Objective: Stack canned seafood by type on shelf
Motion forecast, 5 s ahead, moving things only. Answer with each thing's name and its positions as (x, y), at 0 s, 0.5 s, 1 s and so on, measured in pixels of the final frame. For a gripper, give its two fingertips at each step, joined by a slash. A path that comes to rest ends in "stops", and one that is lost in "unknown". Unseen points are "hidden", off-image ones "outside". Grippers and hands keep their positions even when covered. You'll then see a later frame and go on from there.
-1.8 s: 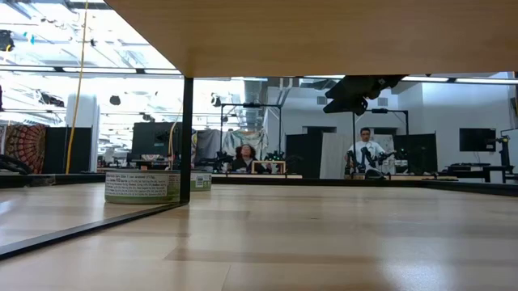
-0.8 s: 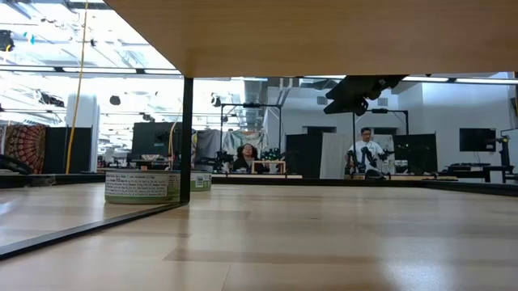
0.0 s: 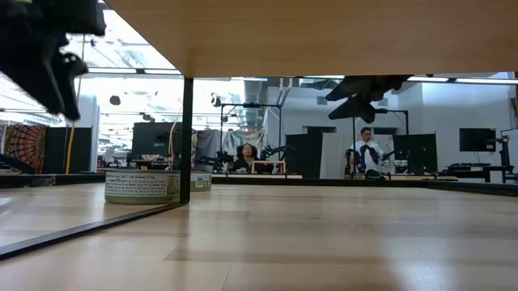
green-labeled seafood can: (142, 187) (142, 187) (142, 187) (142, 187) (148, 187) (150, 182) (115, 162) stops
robot's left gripper: (78, 116)/(65, 112) (107, 122)/(95, 129) (109, 115)/(96, 121) (115, 142)/(91, 154) (128, 157)/(105, 176) (128, 183)/(118, 191) (92, 186)/(92, 186) (84, 103)/(83, 103) (123, 92)/(93, 85) (139, 140)/(100, 136) (119, 148)/(99, 147)
robot's right gripper: (319, 104)/(321, 121) (323, 117)/(329, 131) (313, 95)/(315, 110) (309, 87)/(311, 104) (302, 67)/(302, 85) (302, 72)/(303, 90) stops

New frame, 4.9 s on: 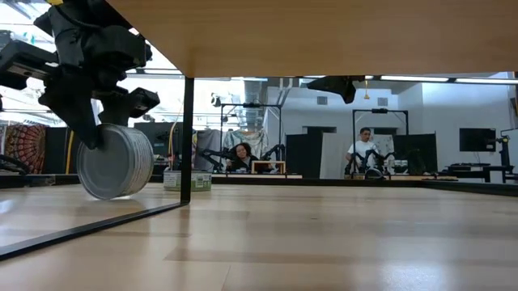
robot's left gripper: (120, 149)/(98, 147) (136, 84)/(121, 78) outside outside outside outside outside outside outside outside outside
robot's right gripper: (300, 73)/(301, 91) (300, 73)/(301, 91) (307, 76)/(307, 93) (325, 64)/(324, 81) (337, 62)/(334, 79) stops

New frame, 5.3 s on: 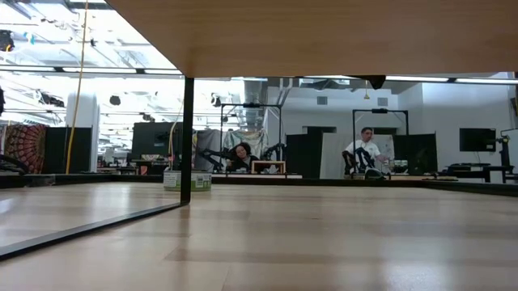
green-labeled seafood can: (188, 181) (188, 181) (188, 181) (191, 181) (194, 180) (168, 174) (155, 176) stops
robot's left gripper: (177, 26)/(171, 6) (159, 90)/(156, 88) (159, 139)/(148, 150) (180, 167)/(161, 182) (170, 180)/(169, 181) (144, 184)/(144, 184) (152, 138)/(152, 138) (159, 138)/(156, 144) (157, 148)/(161, 149) (142, 146)/(149, 148) (145, 151)/(151, 151)
robot's right gripper: (336, 61)/(333, 78) (333, 54)/(329, 70) (332, 45)/(326, 65) (332, 46)/(326, 67) (331, 47)/(325, 68) (331, 47)/(325, 68) (331, 47)/(325, 68) (328, 40)/(323, 62) (275, 84)/(279, 99) (219, 125)/(228, 138) (186, 157)/(198, 169)

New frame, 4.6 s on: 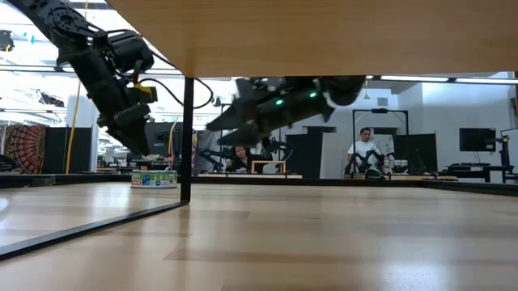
green-labeled seafood can: (155, 179) (155, 179) (155, 179) (158, 179) (162, 180) (176, 180) (189, 180) (191, 176) (186, 169) (181, 166) (181, 166)
robot's left gripper: (139, 149)/(147, 151) (147, 149)/(154, 149) (148, 160)/(154, 158) (120, 162)/(126, 165) (142, 177)/(145, 179) (164, 179)/(161, 185) (168, 175)/(166, 180) (180, 179)/(178, 185) (180, 181)/(177, 185) (162, 182)/(159, 185) (161, 132)/(162, 130)
robot's right gripper: (206, 130)/(216, 143) (180, 152)/(191, 161) (178, 153)/(191, 156) (186, 163)/(198, 165) (199, 181)/(210, 181) (214, 195)/(225, 191) (213, 185)/(225, 182) (198, 173)/(208, 172) (178, 134)/(190, 136) (187, 131)/(199, 134) (222, 145)/(232, 147)

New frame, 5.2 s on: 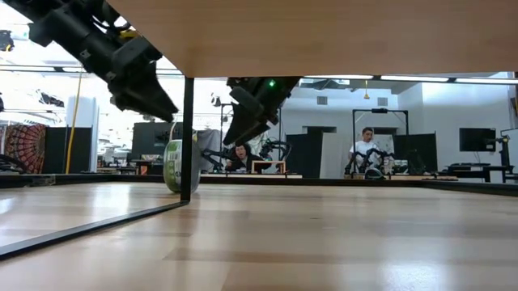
robot's left gripper: (170, 119)/(173, 113) (183, 129)/(199, 125) (185, 147)/(204, 144) (180, 161)/(193, 159) (187, 154)/(192, 154) (194, 68)/(194, 56) outside outside outside outside outside
robot's right gripper: (223, 147)/(234, 148) (235, 150)/(245, 150) (235, 148)/(245, 148) (234, 148)/(245, 147) (247, 142)/(256, 141) (262, 122)/(270, 122) (278, 66)/(284, 70) (312, 59)/(316, 66) (328, 73)/(332, 79) (333, 66)/(336, 74) (331, 65)/(335, 72)

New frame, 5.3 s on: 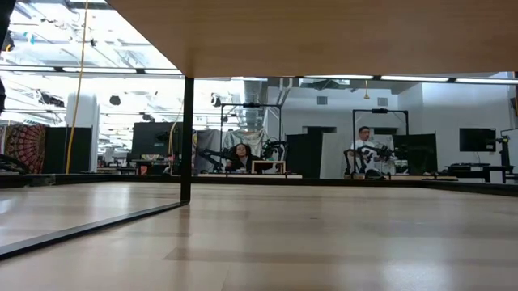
robot's left gripper: outside outside outside outside outside outside outside outside outside (198, 44)/(199, 42) (188, 83)/(193, 82)
robot's right gripper: (331, 64)/(335, 71) (329, 61)/(333, 69) (329, 61)/(334, 69) (329, 56)/(332, 66) (327, 53)/(330, 63) (328, 53)/(330, 64) (328, 54)/(331, 64) (326, 64)/(329, 71) (323, 51)/(325, 64) (313, 37)/(315, 53) (310, 60)/(312, 75)

